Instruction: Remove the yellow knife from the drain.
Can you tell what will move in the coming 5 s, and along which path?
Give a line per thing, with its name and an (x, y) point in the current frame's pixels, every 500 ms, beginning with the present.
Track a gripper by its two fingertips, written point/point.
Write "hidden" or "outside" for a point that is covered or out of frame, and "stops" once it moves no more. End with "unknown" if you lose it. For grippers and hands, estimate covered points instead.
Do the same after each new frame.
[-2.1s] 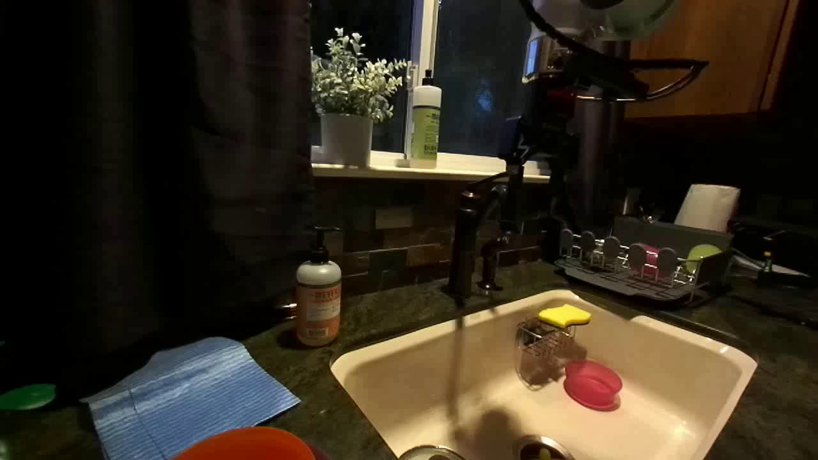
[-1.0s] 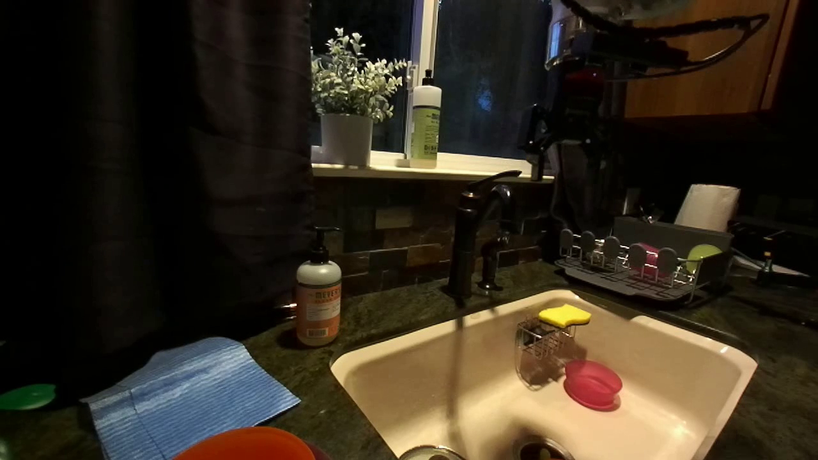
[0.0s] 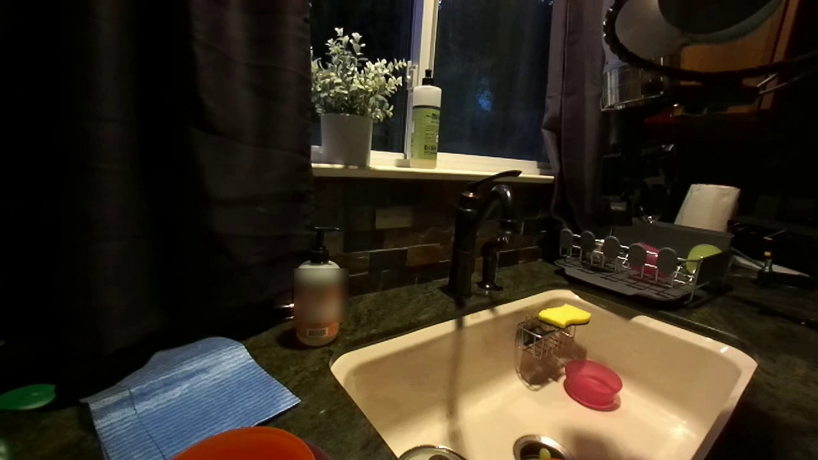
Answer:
gripper: (658, 213)/(626, 225) (654, 232)/(624, 244) (642, 231)/(610, 242) (641, 266)/(608, 278) (633, 316)/(600, 328) (638, 361)/(605, 374) (638, 367)/(602, 378) (619, 390)/(581, 399) (606, 419)/(567, 427) (586, 431)/(547, 439) (573, 438)/(536, 447)

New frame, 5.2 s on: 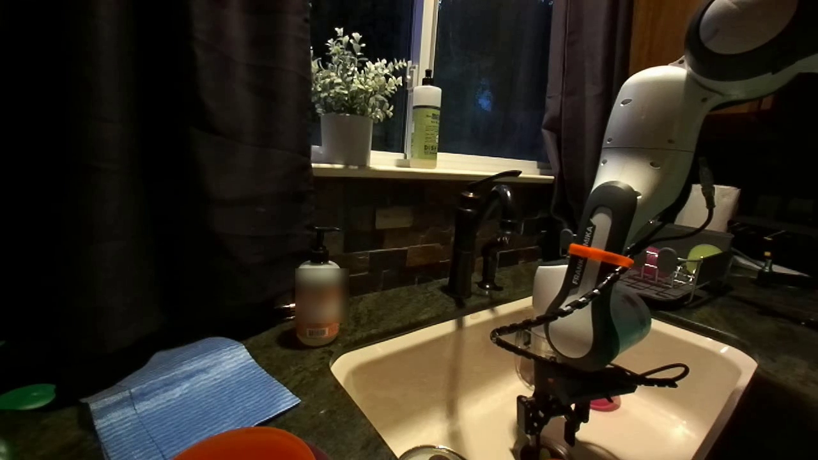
yellow plastic knife: (544, 455) (544, 455) (544, 455) hidden hidden hidden hidden hidden (530, 447) (525, 427) (520, 406)
gripper: (568, 442)/(536, 450) (556, 447)/(535, 452) (551, 450)/(534, 455) (548, 457)/outside outside outside (537, 456)/(534, 458) (535, 445)/(532, 446) (534, 420)/(530, 421) (534, 381)/(530, 382) (531, 357)/(527, 356)

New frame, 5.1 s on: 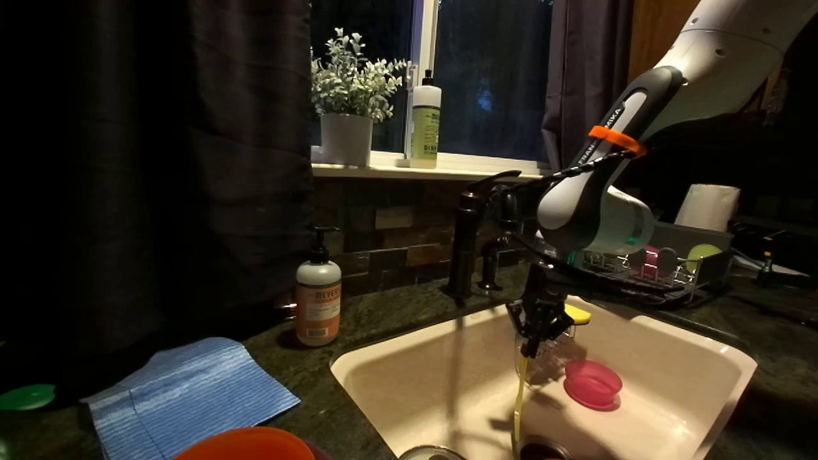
yellow plastic knife: (519, 404) (502, 402) (492, 402) (489, 413) (491, 424) (494, 432) (494, 437) stops
gripper: (531, 356)/(526, 355) (522, 358)/(517, 356) (517, 364)/(513, 361) (513, 377)/(509, 374) (512, 384)/(508, 382) (508, 394)/(504, 391) (501, 398)/(497, 396) (504, 403)/(481, 387) (517, 411)/(479, 387) (540, 414)/(498, 392) (567, 410)/(524, 398)

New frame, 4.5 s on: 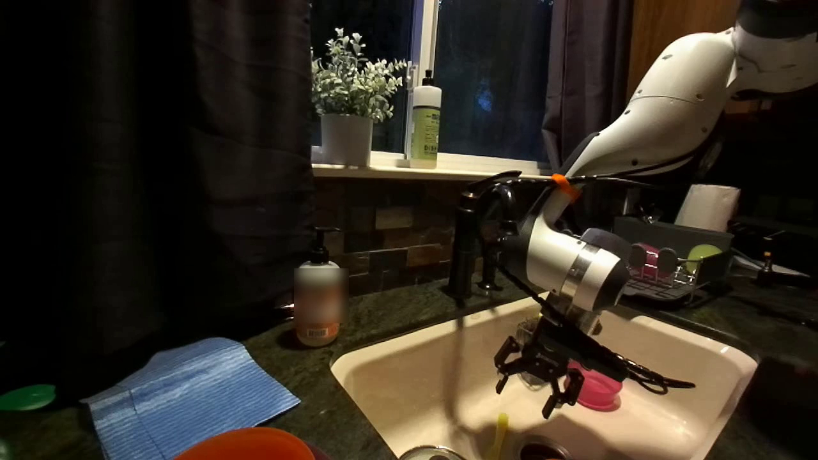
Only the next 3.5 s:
gripper: (542, 414)/(499, 392) (570, 410)/(527, 399) (586, 396)/(547, 397) (588, 379)/(555, 388) (588, 349)/(556, 360) (593, 315)/(560, 325) (598, 293)/(569, 305) (601, 288)/(572, 301)

